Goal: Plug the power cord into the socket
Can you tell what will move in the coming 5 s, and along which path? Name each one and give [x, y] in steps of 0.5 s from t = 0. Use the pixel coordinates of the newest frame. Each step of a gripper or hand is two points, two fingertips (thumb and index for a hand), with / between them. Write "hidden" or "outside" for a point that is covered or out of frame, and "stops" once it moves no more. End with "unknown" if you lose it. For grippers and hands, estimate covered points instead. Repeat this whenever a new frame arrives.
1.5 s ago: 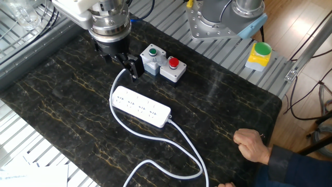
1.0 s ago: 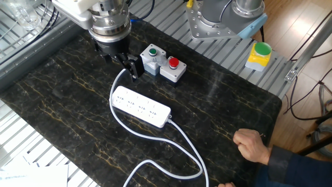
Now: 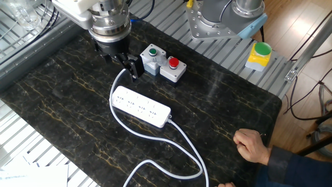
hand on the right: [238, 145]/[236, 141] [237, 145]/[235, 141] [237, 144]/[234, 142] [231, 140]/[232, 139] [228, 126]/[231, 125] stops
gripper: [134, 78]/[112, 63] [119, 73]/[119, 72] [112, 72]/[112, 72] [115, 70]/[114, 70] [127, 62]/[126, 62] [136, 52]/[136, 51] [134, 46]/[134, 46] [132, 44]/[131, 44] [134, 44]/[134, 43] [140, 52]/[136, 47] [151, 55]/[147, 51]

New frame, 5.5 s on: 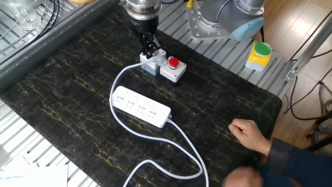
hand on the right: [229, 126]/[232, 124] [188, 110]/[192, 107] [187, 108]/[190, 106] [187, 108]/[190, 106] [190, 108]/[192, 108] [196, 106]/[198, 111] stops
hand on the left: [258, 173]/[249, 169] [254, 155]/[247, 152] [252, 152]/[245, 150] [250, 150]/[243, 149] [247, 148]/[242, 148] stops
gripper: [150, 58]/[146, 54] [150, 56]/[148, 52] [153, 52]/[152, 50] [157, 60]/[151, 50] [164, 61]/[158, 52] [163, 62]/[158, 52] [162, 63]/[157, 54] [162, 63]/[157, 54] [162, 64]/[157, 55] [162, 65]/[158, 56] [160, 62]/[159, 60]

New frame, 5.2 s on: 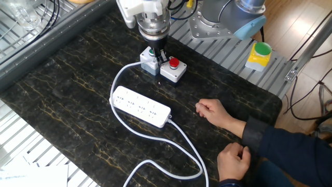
grey power cord plug: [159, 60] [153, 55] [138, 57] [136, 60] [138, 63] [135, 66] [129, 70] [123, 85] [118, 95] [115, 90] [113, 84]
white power strip: [140, 107] [140, 107] [140, 107] [140, 108] [139, 110] [133, 114] [123, 110] [116, 107] [109, 95] [106, 86] [109, 87]
hand on the right: [196, 104]/[198, 111] [196, 105]/[198, 111] [184, 113]/[185, 105] [170, 121]/[170, 103] [161, 128]/[158, 104] [157, 131]/[154, 109] [153, 119]/[153, 106] [148, 115]/[150, 107] [138, 107]/[142, 101] [140, 105]/[140, 97] [149, 111]/[146, 101]
hand on the left: [246, 147]/[241, 148] [246, 147]/[241, 147] [246, 147]/[241, 147] [261, 155]/[254, 153] [272, 165]/[264, 161] outside outside outside outside outside outside
gripper: [160, 62]/[160, 62] [154, 55]/[154, 55] [138, 59]/[138, 58] [136, 64]/[135, 64] [140, 63]/[140, 63] [137, 69]/[136, 68] [132, 69]/[132, 69] [124, 86]/[124, 86] [120, 99]/[119, 98] [120, 90]/[119, 90] [115, 85]/[114, 85]

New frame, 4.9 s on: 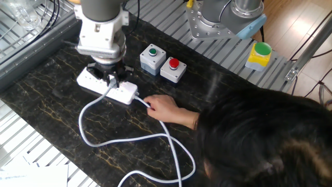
grey power cord plug: [113, 82] [114, 90] [116, 90] [118, 91] [120, 91] stops
white power strip: [107, 86] [114, 93] [113, 92] [111, 91] stops
hand on the right: [147, 110]/[144, 100] [155, 115]/[151, 105] [153, 114]/[149, 104] [151, 114]/[147, 104] stops
gripper: [116, 85]/[115, 85] [117, 93]/[116, 93] [124, 101]/[123, 101] [124, 94]/[123, 94] stops

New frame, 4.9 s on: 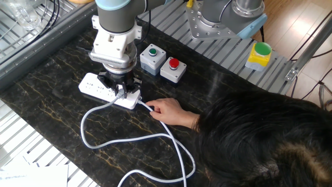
grey power cord plug: [120, 93] [120, 94] [120, 95] [119, 95] [117, 95] [112, 96] stops
white power strip: [109, 91] [109, 91] [109, 91] [107, 93] [106, 93] [101, 95] stops
gripper: [123, 95]/[122, 95] [123, 96]/[122, 96] [123, 97]/[122, 97] [119, 98]/[119, 98] [116, 98]/[115, 97] [113, 101]/[112, 101] [118, 98]/[106, 98] [121, 100]/[106, 100] [122, 100]/[106, 99] [123, 99]/[107, 98] [121, 96]/[106, 94]

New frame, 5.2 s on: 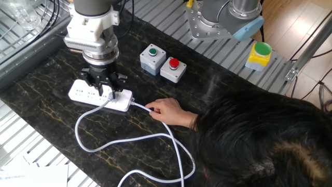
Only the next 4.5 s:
gripper: [116, 97]/[103, 94] [113, 102]/[100, 99] [116, 100]/[102, 97] [118, 99]/[105, 96] [118, 99]/[106, 96] [118, 99]/[108, 96] [116, 100]/[109, 98] [113, 100]/[113, 100] [113, 105]/[113, 104] [120, 96]/[100, 94]

